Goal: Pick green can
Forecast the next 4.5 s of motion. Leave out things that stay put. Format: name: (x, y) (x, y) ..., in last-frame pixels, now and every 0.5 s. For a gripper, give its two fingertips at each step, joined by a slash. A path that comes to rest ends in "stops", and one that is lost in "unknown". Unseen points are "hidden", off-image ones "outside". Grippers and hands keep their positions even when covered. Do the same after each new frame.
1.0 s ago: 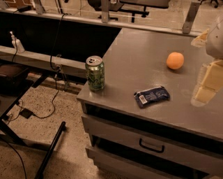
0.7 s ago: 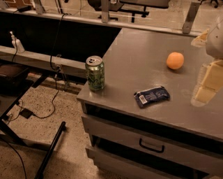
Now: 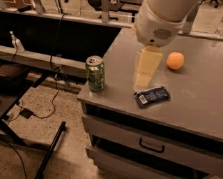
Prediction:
green soda can: (95, 74) (95, 74) (95, 74) (95, 74) (95, 74) (95, 74) (95, 74) (95, 73) (95, 72) (94, 69)
robot gripper: (140, 90)/(137, 35) (110, 88)/(109, 35) (93, 87)/(93, 36) (86, 86)/(88, 37) (88, 86)/(91, 39) (91, 86)/(94, 41) (91, 84)/(95, 49) (91, 79)/(96, 61) (92, 76)/(97, 65) (91, 73)/(95, 62)

